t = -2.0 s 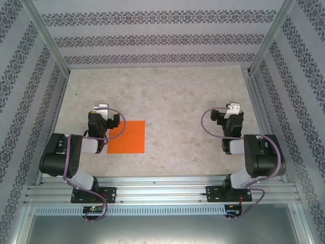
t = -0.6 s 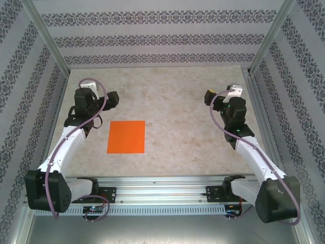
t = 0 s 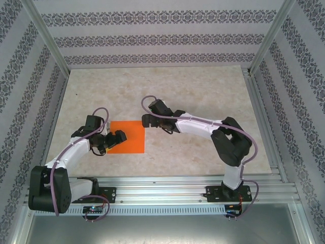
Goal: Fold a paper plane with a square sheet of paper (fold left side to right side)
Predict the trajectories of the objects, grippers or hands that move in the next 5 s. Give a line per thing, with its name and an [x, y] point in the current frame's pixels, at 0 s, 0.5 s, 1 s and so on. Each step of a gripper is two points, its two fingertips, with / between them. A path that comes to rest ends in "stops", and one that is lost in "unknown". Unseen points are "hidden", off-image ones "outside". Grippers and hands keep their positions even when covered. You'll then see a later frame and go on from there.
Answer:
orange paper sheet: [126, 137] [126, 137] [126, 137] [126, 134] [135, 131] [159, 113] [169, 107] [171, 108] [169, 113] [164, 125] [161, 133]
robot's left gripper: [112, 148]/[125, 140] [114, 152]/[125, 144] [114, 152]/[126, 144] [115, 151]/[127, 143] [115, 141]/[126, 134] [115, 120]/[126, 114] [134, 95]/[140, 97] [151, 94]/[154, 102] [159, 103]/[159, 105] [158, 113]/[159, 113] [148, 130]/[148, 130]
robot's right gripper: [146, 121]/[162, 120] [134, 123]/[149, 121] [131, 126]/[145, 125] [126, 133]/[136, 132] [136, 132]/[140, 132] [158, 112]/[161, 112] [174, 104]/[175, 103] [174, 109]/[174, 108] [174, 110]/[175, 108] [183, 104]/[192, 104] [175, 123]/[184, 124]

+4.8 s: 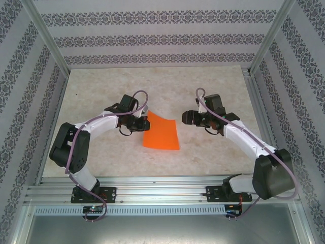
robot's left gripper: [150, 129]/[150, 129] [146, 130]/[147, 130] [150, 129]/[155, 128] [153, 130]/[158, 129] [154, 130]/[159, 128] [155, 130]/[160, 128] [152, 127]/[159, 125] [150, 135]/[159, 133] [153, 135]/[162, 133] stops
robot's right gripper: [183, 118]/[193, 119] [168, 129]/[173, 130] [168, 131]/[172, 132] [167, 123]/[173, 126] [161, 116]/[165, 120] [157, 119]/[160, 122] [162, 122]/[162, 122] [168, 125]/[168, 125] [169, 125]/[170, 126] [171, 123]/[175, 125] [176, 123]/[180, 125]

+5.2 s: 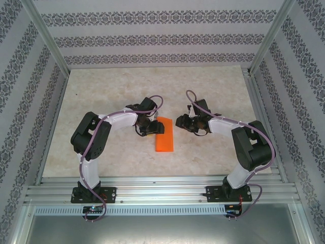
robot's right gripper: [176, 124]/[181, 127] [176, 124]/[181, 126] [176, 125]/[180, 127] [176, 126]/[181, 128] [176, 126]/[181, 128] [176, 126]/[180, 128] [176, 126]/[180, 128] [176, 126]/[180, 128] [175, 127]/[179, 129] [175, 128]/[179, 130] [172, 130]/[175, 131]

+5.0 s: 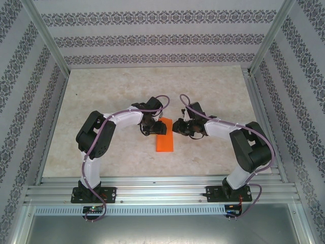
robot's left gripper: [156, 135]/[164, 134] [156, 135]/[164, 134] [156, 135]/[164, 135] [156, 130]/[165, 130] [162, 130]/[166, 129] [160, 134]/[164, 134] [158, 136]/[162, 136] stops
robot's right gripper: [172, 130]/[175, 131] [169, 132]/[170, 132] [170, 135]/[171, 135] [170, 135]/[171, 135] [169, 135]/[171, 135] [170, 135]/[171, 135] [170, 135]/[171, 135] [170, 128]/[172, 129] [165, 123]/[166, 123] stops

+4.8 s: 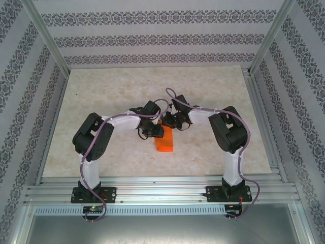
robot's left gripper: [158, 137]/[162, 137] [158, 138]/[162, 138] [157, 143]/[161, 143] [158, 149]/[162, 150] [158, 155]/[161, 156] [161, 136]/[164, 137] [160, 141]/[163, 141] [160, 142]/[162, 142] [160, 142]/[162, 142] [160, 142]/[163, 142] [163, 137]/[167, 137]
robot's right gripper: [163, 125]/[164, 125] [163, 125]/[164, 125] [163, 125]/[164, 125] [163, 125]/[164, 125] [163, 125]/[164, 125] [163, 125]/[163, 125] [163, 125]/[164, 125] [170, 121]/[170, 121] [169, 144]/[170, 144] [170, 148]/[171, 148] [170, 148]/[171, 148]

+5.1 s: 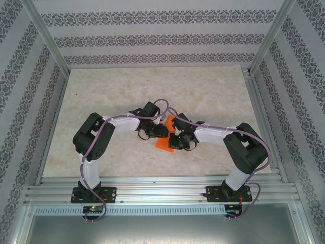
robot's left gripper: [163, 137]/[167, 136] [158, 134]/[160, 134] [164, 133]/[165, 132] [166, 127]/[168, 127] [165, 128]/[166, 128] [163, 124]/[165, 123] [162, 117]/[164, 116] [154, 113]/[156, 113] [146, 127]/[149, 127] [157, 138]/[160, 137] [156, 141]/[160, 140]
robot's right gripper: [170, 148]/[171, 148] [170, 148]/[171, 148] [171, 147]/[171, 148] [171, 148]/[171, 148] [171, 148]/[171, 148] [171, 148]/[171, 148] [171, 148]/[171, 148] [170, 148]/[171, 148] [174, 133]/[180, 134] [173, 125]/[180, 127] [172, 134]/[178, 136]

